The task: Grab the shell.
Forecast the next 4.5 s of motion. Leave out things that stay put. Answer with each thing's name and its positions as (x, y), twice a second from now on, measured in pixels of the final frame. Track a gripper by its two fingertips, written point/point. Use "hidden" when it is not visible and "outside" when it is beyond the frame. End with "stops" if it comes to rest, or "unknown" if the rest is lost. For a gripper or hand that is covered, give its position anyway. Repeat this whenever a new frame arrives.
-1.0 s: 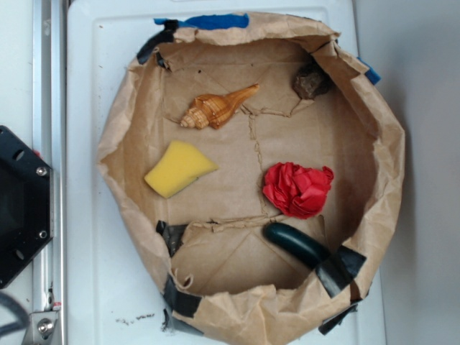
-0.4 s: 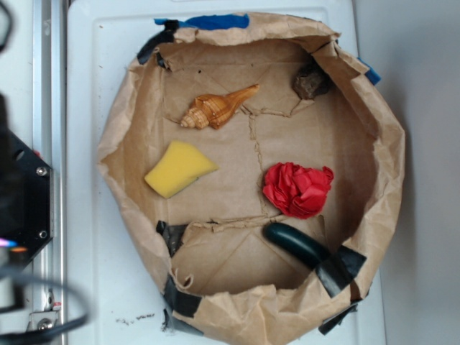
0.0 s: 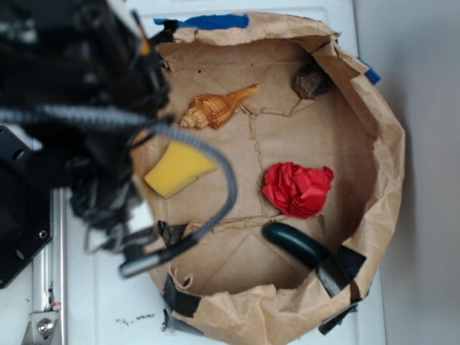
gripper: (134, 211)/(101, 126) (209, 170)/(167, 90) (224, 162)/(180, 83) (272, 179)/(235, 114) (272, 176)/(238, 117) (241, 150)/(209, 94) (234, 144)/(204, 89) (233, 142)/(206, 88) (226, 125)/(213, 98) (222, 121)/(209, 94)

